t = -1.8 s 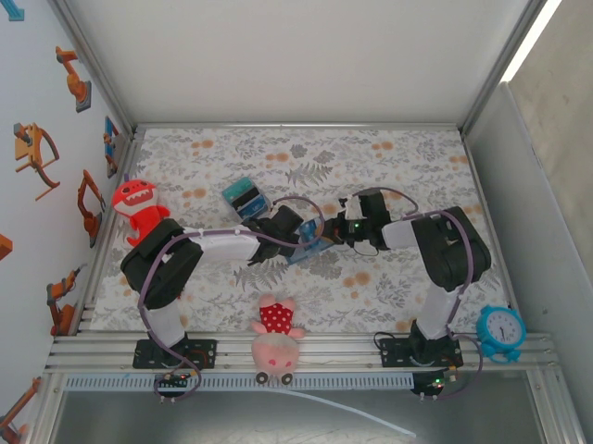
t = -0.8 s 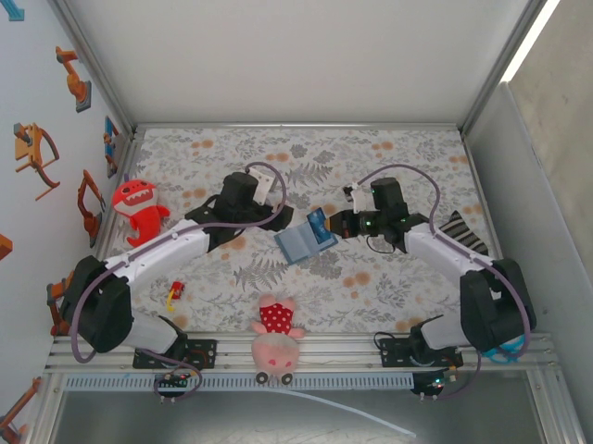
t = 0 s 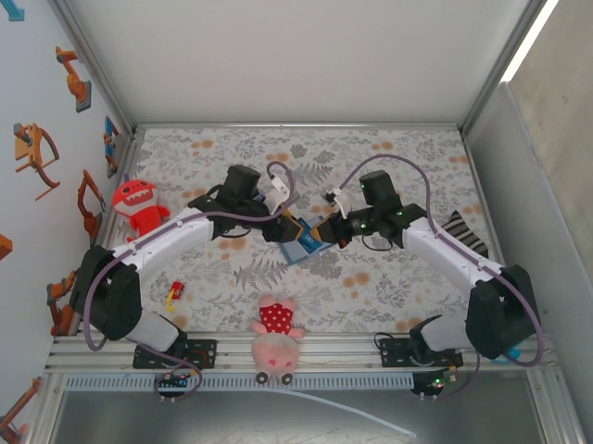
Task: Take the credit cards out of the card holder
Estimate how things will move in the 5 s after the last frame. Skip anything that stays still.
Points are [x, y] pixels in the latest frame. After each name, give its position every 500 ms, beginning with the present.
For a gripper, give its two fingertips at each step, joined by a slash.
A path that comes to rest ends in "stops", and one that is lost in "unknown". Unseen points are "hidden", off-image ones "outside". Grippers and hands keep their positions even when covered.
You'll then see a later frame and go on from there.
blue credit card: [307, 236] [303, 233] [288, 218] [286, 207] [286, 208] [286, 213] [286, 217] [285, 220] [284, 222] [274, 216] [253, 203]
robot's left gripper: [296, 222]/[302, 232] [296, 232]/[297, 232] [280, 220]/[280, 220] [278, 211]/[278, 211] [275, 204]/[276, 205] [265, 199]/[280, 210] [273, 205]/[285, 220] [281, 216]/[285, 223] [285, 224]/[285, 225] [274, 214]/[274, 214] [250, 197]/[251, 197]
robot's right gripper: [312, 233]/[312, 233] [311, 231]/[318, 224] [304, 220]/[316, 214] [294, 209]/[299, 204] [296, 197]/[296, 197] [293, 205]/[293, 205] [294, 212]/[294, 212] [295, 219]/[295, 219] [296, 221]/[296, 221] [300, 218]/[307, 211] [315, 222]/[330, 216]

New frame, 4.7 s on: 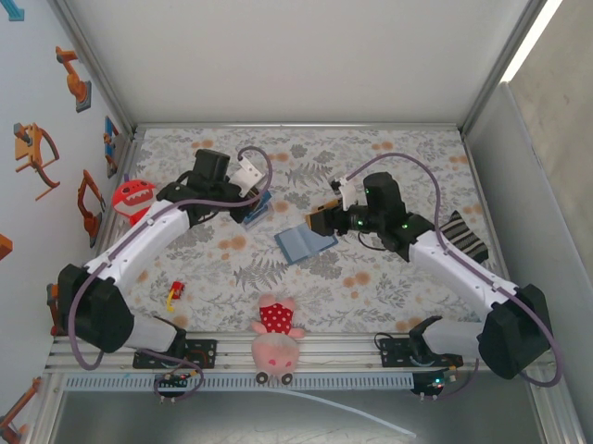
robot's left gripper: [257, 200]/[258, 200] [253, 194]/[253, 194] [255, 199]/[255, 200] [253, 202]/[255, 204] [248, 195]/[253, 201] [208, 198]/[239, 211] [195, 199]/[229, 208] stops
robot's right gripper: [306, 218]/[318, 211] [318, 220]/[333, 215] [319, 221]/[334, 216] [319, 223]/[333, 218] [307, 243]/[317, 237] [293, 252]/[305, 242] [291, 256]/[304, 246] [291, 254]/[301, 246] [299, 242]/[301, 241] [300, 236]/[304, 235] [305, 234]/[311, 231]

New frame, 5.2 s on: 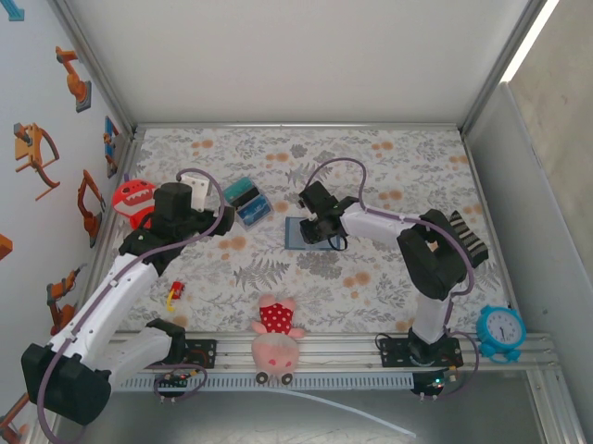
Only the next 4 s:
robot's left gripper: [192, 201]/[226, 210] [190, 200]/[225, 209] [188, 200]/[223, 208] [170, 209]/[207, 211] [167, 220]/[203, 221] [161, 212]/[195, 212] [170, 215]/[202, 216] [163, 206]/[194, 204] [164, 207]/[195, 205]
robot's right gripper: [307, 234]/[315, 232] [314, 228]/[323, 226] [298, 231]/[310, 228] [317, 226]/[333, 223] [374, 219]/[403, 217] [401, 219]/[439, 221] [413, 217]/[449, 223] [408, 214]/[440, 220] [406, 201]/[437, 206]

